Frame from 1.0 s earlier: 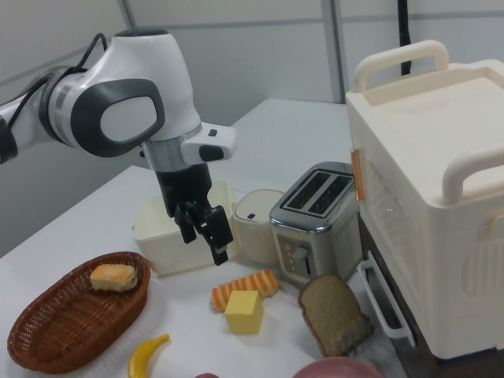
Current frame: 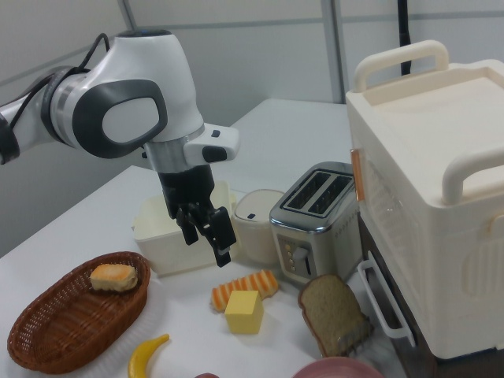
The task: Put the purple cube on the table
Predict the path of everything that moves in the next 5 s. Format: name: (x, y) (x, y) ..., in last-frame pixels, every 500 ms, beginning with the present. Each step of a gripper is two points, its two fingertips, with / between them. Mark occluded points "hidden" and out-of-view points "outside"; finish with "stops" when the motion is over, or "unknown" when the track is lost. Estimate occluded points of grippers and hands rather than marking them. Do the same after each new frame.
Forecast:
gripper: (224, 263)/(195, 244) (227, 266)/(199, 245) (230, 277)/(203, 253) (269, 313)/(242, 284) (301, 361)/(274, 325) outside/(296, 353) outside/(308, 364) outside/(328, 374) outside outside outside

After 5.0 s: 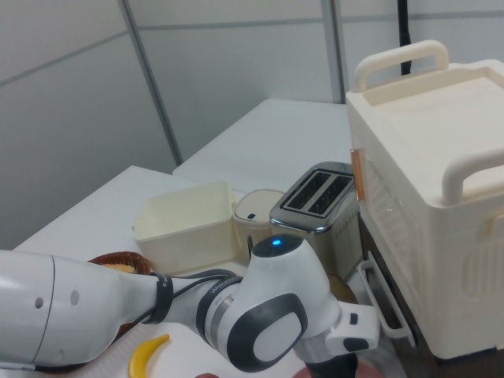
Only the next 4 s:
purple cube: hidden hidden (329, 366) (287, 343) (272, 339) (264, 340) (266, 354) (269, 361) (269, 361)
gripper: outside outside (341, 376)/(322, 360) (296, 352)/(281, 339) (276, 352)/(261, 340) (271, 348)/(256, 337) (272, 346)/(248, 329) (270, 334)/(246, 318) (225, 281)/(200, 263)

